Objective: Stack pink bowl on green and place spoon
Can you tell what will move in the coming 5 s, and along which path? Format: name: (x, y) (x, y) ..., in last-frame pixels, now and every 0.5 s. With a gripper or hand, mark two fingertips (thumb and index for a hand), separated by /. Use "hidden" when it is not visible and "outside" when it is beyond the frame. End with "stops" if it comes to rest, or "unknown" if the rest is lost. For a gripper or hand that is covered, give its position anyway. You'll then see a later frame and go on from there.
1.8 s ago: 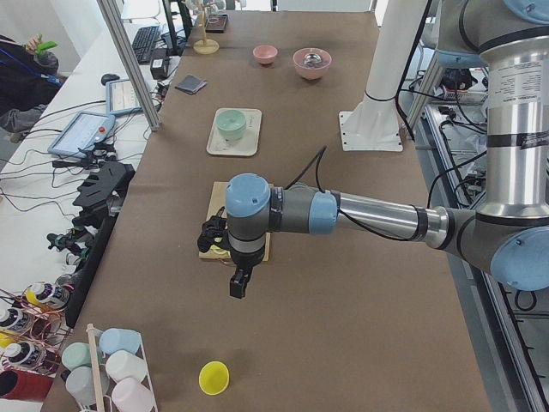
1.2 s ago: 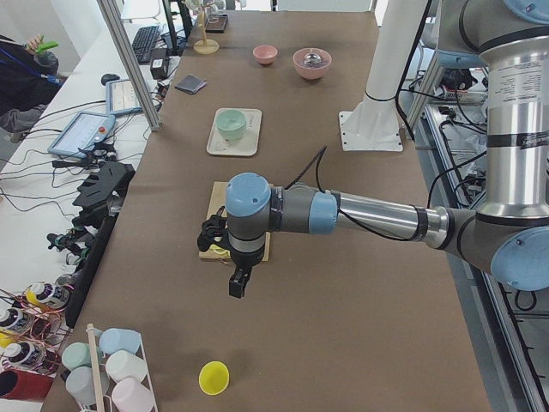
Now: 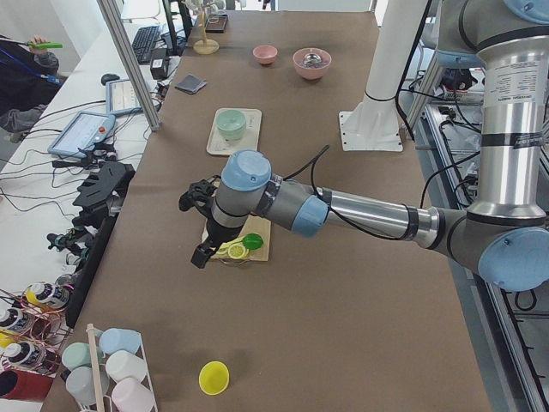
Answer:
small pink bowl: (265, 55) (265, 55) (265, 55) (265, 55) (265, 55) (264, 54) (253, 67) (239, 84) (231, 98) (228, 109) (228, 116)
robot's left gripper: (203, 266)/(225, 243) (191, 254)/(216, 234) (193, 253)/(218, 233) (193, 253)/(218, 233) (193, 253)/(218, 233) (195, 255)/(220, 235) (196, 256)/(221, 236) stops
robot's right gripper: (265, 12)/(261, 4) (267, 21)/(264, 15) (269, 34)/(267, 28) (267, 49)/(266, 44) (267, 52)/(267, 50) (266, 50)/(266, 50) (252, 53)/(252, 53) (237, 73)/(237, 73) (233, 90)/(233, 89) (231, 104)/(231, 103) (232, 109)/(232, 109)

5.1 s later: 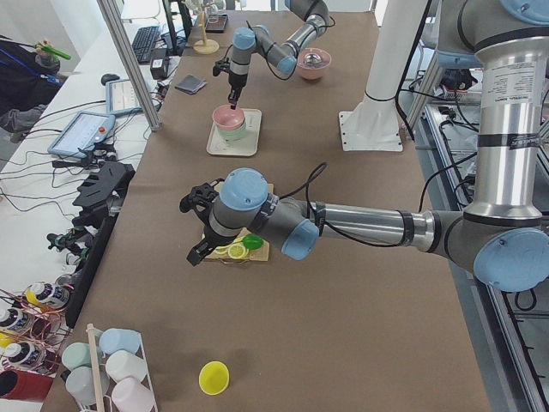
human hand: (46, 45)/(52, 45) (47, 46)/(53, 46) (47, 47)/(53, 46) (48, 48)/(54, 47) (48, 50)/(54, 50) (49, 52)/(55, 51) stops
robot's left gripper: (197, 260)/(222, 239) (198, 259)/(222, 239) (198, 259)/(223, 239) (199, 259)/(222, 238) (209, 251)/(222, 224) (221, 227)/(222, 202) (230, 207)/(224, 186) (240, 208)/(232, 190) (236, 204)/(228, 189) (235, 206)/(229, 194) (237, 206)/(231, 196)
robot's right gripper: (232, 110)/(233, 109) (234, 111)/(234, 110) (234, 111)/(234, 110) (231, 112)/(235, 106) (228, 96)/(233, 86) (231, 68)/(233, 58) (239, 38)/(240, 29) (255, 22)/(255, 14) (263, 16)/(261, 8) stops

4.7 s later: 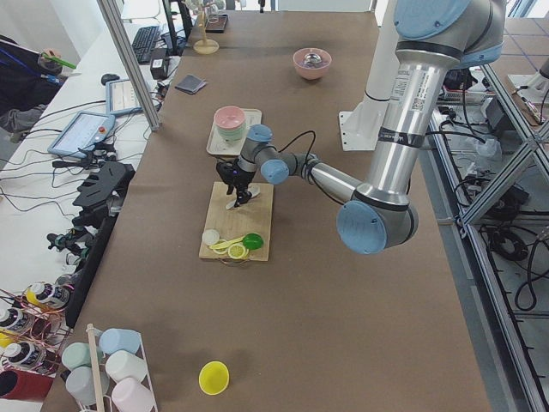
white spoon: (244, 197) (243, 196) (242, 194) (238, 172) (232, 144) (230, 133) (228, 123) (226, 119) (225, 122) (225, 124) hidden
human hand: (52, 56)/(58, 55) (51, 55)/(57, 54) (50, 53)/(56, 53) (50, 52)/(56, 51) (50, 50)/(56, 49) (45, 47)/(51, 46) (39, 45)/(45, 43) (35, 43)/(41, 41) (34, 42)/(40, 40) stops
robot's left gripper: (236, 207)/(229, 195) (237, 205)/(232, 197) (236, 201)/(234, 198) (234, 186)/(232, 183) (225, 148)/(223, 145) (214, 122)/(212, 119) (221, 121)/(219, 119) (222, 122)/(220, 120) (226, 124)/(219, 113) (229, 134)/(227, 120) (214, 167)/(221, 152)
robot's right gripper: (263, 15)/(261, 7) (263, 15)/(261, 7) (263, 15)/(261, 7) (265, 15)/(263, 7) (270, 15)/(269, 7) (274, 14)/(273, 6) stops

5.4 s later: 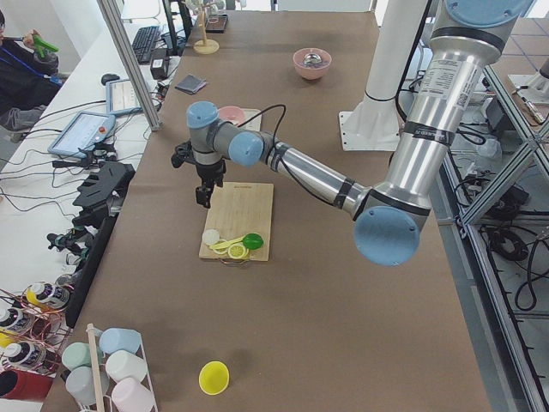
human hand: (33, 38)/(38, 34) (33, 40)/(37, 37) (32, 41)/(37, 39) (33, 41)/(38, 38) (33, 40)/(39, 38) (34, 41)/(39, 38) (34, 41)/(39, 39) (35, 43)/(40, 41) stops
robot's left gripper: (208, 207)/(220, 187) (214, 267)/(228, 241) (226, 306)/(239, 274) (231, 309)/(240, 277) (229, 314)/(236, 281) (228, 313)/(236, 280) (227, 309)/(235, 277) (228, 308)/(236, 276) (230, 308)/(238, 276) stops

